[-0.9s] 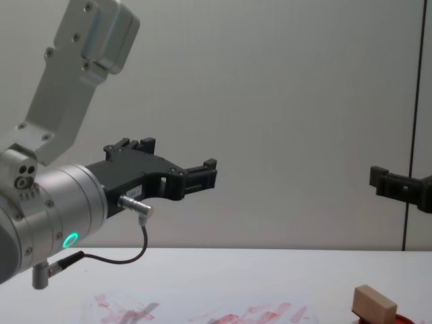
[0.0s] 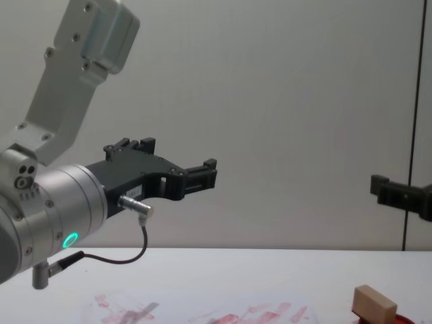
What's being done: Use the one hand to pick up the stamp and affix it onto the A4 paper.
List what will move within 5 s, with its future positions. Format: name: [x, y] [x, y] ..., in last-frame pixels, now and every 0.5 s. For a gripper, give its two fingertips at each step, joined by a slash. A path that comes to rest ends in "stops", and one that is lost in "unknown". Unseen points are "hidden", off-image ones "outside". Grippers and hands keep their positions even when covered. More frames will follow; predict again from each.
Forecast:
wooden stamp block: [374, 307] [374, 307] [374, 307] [373, 306] [369, 299] [365, 293] [350, 297] [327, 310] [304, 322] hidden hidden
right gripper: [375, 184]/[431, 171] [373, 234]/[428, 218] [359, 280]/[410, 261] [347, 301]/[393, 281] [351, 295]/[383, 280] [354, 288]/[374, 279] [342, 294]/[356, 287] [319, 308]/[333, 303] [296, 321]/[310, 319] outside outside

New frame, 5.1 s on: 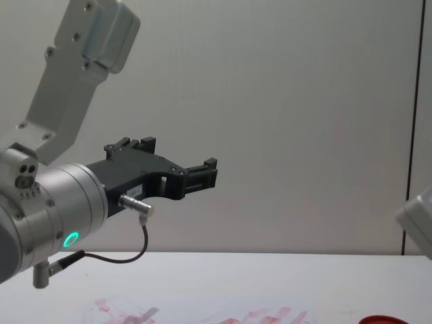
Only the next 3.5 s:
wooden stamp block: hidden hidden [331, 266] [366, 251] [381, 282] [389, 301] [389, 309] [389, 310]
right gripper: outside outside [323, 260]/[338, 251] [359, 245]/[373, 237] [373, 277]/[387, 268] [381, 298]/[394, 288] [372, 305]/[399, 289] [359, 266]/[401, 247]

